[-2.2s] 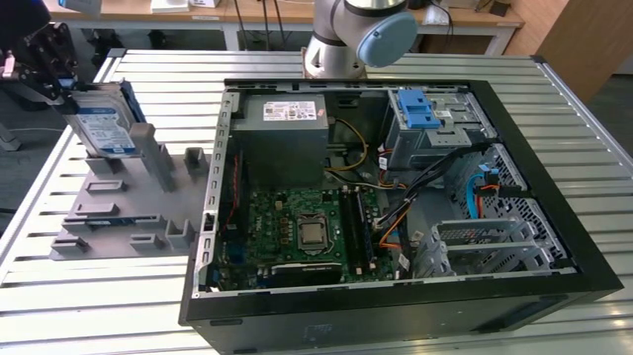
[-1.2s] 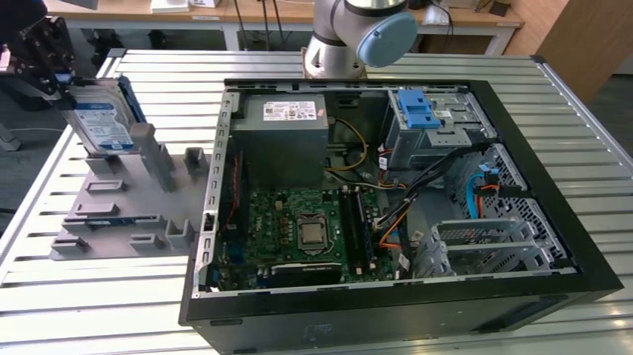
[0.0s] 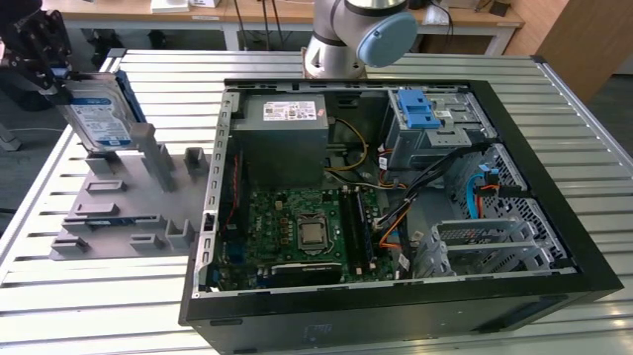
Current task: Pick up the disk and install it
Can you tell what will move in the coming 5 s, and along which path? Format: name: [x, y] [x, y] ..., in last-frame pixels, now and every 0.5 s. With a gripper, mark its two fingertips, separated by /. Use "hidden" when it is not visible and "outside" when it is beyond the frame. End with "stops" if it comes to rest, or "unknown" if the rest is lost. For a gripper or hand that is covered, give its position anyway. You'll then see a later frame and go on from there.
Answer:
hard disk in blue caddy: [104, 112] [103, 111] [102, 109] [102, 107] [101, 106] [100, 104] [98, 102] [97, 99] [97, 97] stops
gripper: [72, 93]/[65, 105] [71, 91]/[63, 103] [70, 89]/[62, 101] [68, 87]/[61, 99] [67, 86]/[60, 98] [66, 84]/[59, 96] [65, 82]/[57, 94] [64, 80]/[56, 92] [62, 78]/[54, 90] [61, 76]/[53, 87] [60, 73]/[51, 85]

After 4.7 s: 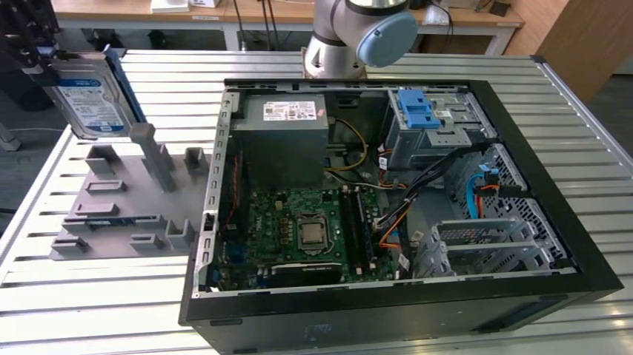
hard disk in blue caddy: [95, 95] [94, 92] [93, 90] [92, 88] [91, 86] [90, 84] [89, 82] [88, 81] [88, 79] stops
gripper: [60, 75]/[52, 87] [59, 73]/[51, 84] [58, 70]/[49, 82] [56, 68]/[48, 80] [55, 66]/[46, 78] [53, 64]/[45, 75] [52, 61]/[43, 73] [50, 59]/[41, 71] [49, 56]/[40, 68] [47, 54]/[38, 65] [45, 51]/[36, 63]

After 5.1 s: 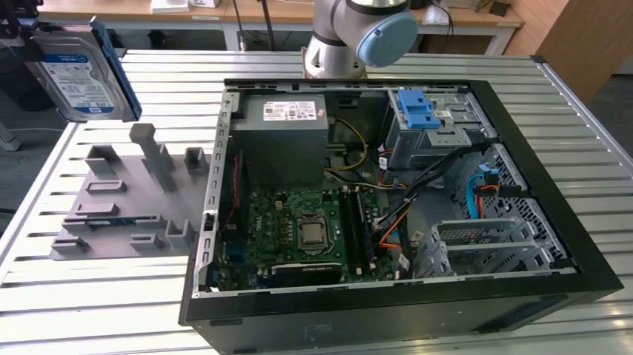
hard disk in blue caddy: [86, 74] [84, 71] [84, 69] [82, 66] [81, 64] [80, 61] [78, 58] [77, 55] [75, 52] [73, 48] [72, 44]
gripper: [45, 50]/[36, 62] [44, 48]/[34, 59] [43, 45]/[33, 57] [41, 42]/[32, 54] [39, 39]/[30, 51] [37, 36]/[28, 47] [35, 32]/[25, 44] [32, 28]/[22, 40] [30, 24]/[20, 36] [27, 20]/[17, 32] [24, 16]/[14, 27]

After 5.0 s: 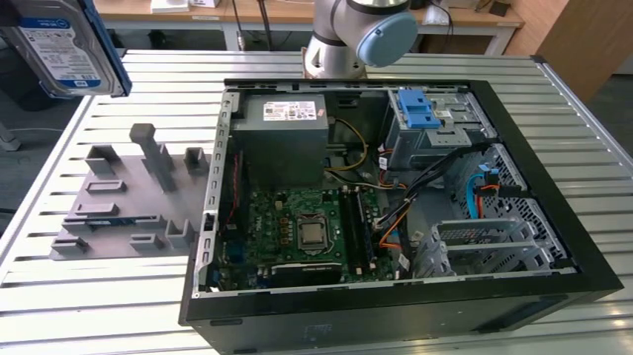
hard disk in blue caddy: [72, 44] [71, 41] [69, 37] [67, 34] [66, 31] [64, 27] [62, 25] [61, 24] [61, 24] [59, 26] [56, 30]
gripper: [24, 16]/[14, 27] [22, 11]/[11, 23] [19, 7]/[8, 18] [16, 3]/[5, 14] outside/[2, 10] outside outside outside outside outside outside

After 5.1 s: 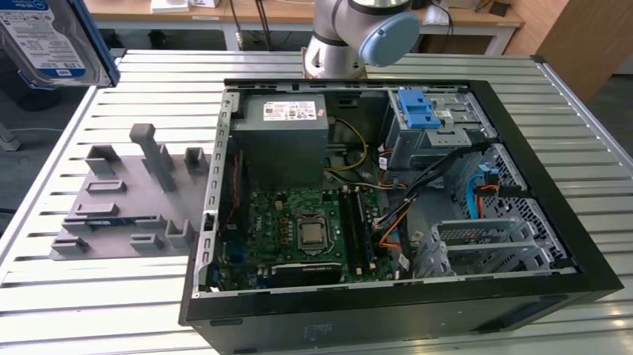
hard disk in blue caddy: [55, 31] [57, 32] [57, 35] [57, 38] [58, 41] [59, 44] [63, 45] [67, 46] [70, 46] [73, 47] [75, 47]
gripper: outside outside outside [2, 3]/outside [1, 6]/outside [2, 9]/outside [8, 10]/outside [14, 11]/[1, 24] [21, 12]/[8, 25] stops

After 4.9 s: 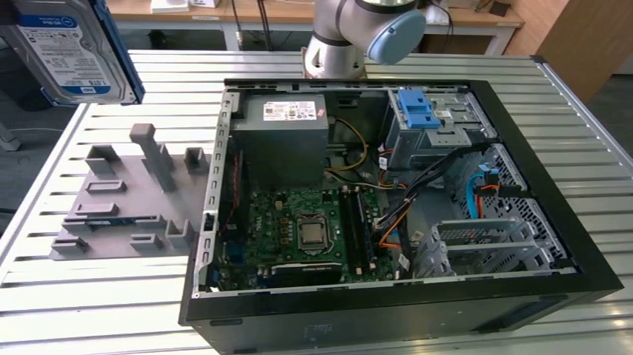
hard disk in blue caddy: [75, 47] [75, 47] [75, 49] [75, 51] [82, 53] [87, 55] [91, 55] [95, 56] [100, 56] [104, 57] [109, 57]
gripper: [24, 12]/[12, 26] [24, 13]/[12, 26] [24, 14]/[11, 28] [24, 17]/[11, 31] [30, 20]/[17, 34] [37, 20]/[25, 34] [42, 21]/[31, 35] [48, 21]/[37, 35] [54, 22]/[42, 36] [59, 23]/[48, 37] [65, 23]/[54, 38]

